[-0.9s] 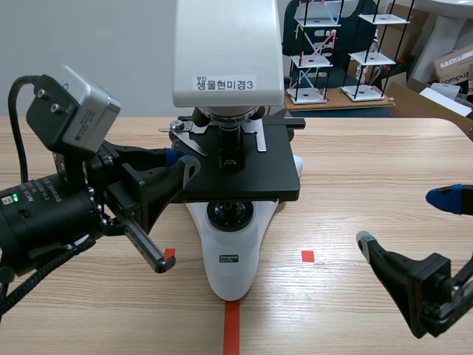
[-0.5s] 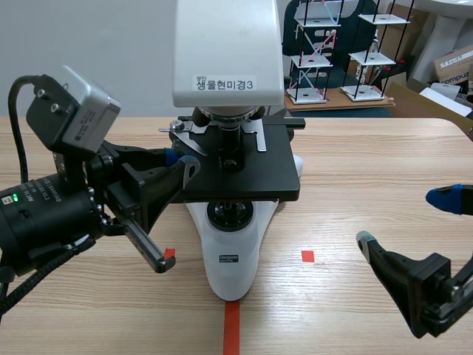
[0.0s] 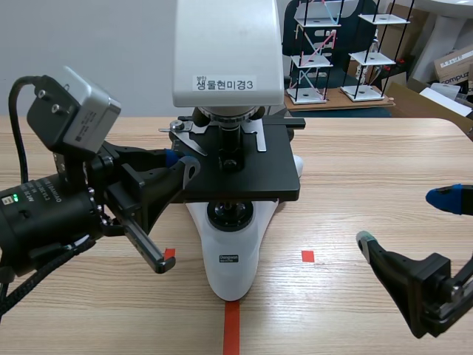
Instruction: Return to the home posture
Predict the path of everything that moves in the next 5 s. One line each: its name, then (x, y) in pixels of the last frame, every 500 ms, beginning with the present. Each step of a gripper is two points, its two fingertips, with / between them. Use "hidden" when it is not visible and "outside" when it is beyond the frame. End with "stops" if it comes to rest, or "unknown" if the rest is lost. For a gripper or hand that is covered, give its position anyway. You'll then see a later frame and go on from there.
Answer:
robot's left gripper: (194, 167)/(194, 167) (175, 161)/(209, 192) (130, 157)/(172, 196) (97, 167)/(143, 217) (43, 171)/(98, 218) (45, 183)/(98, 230) (44, 174)/(99, 221) (43, 169)/(99, 216) stops

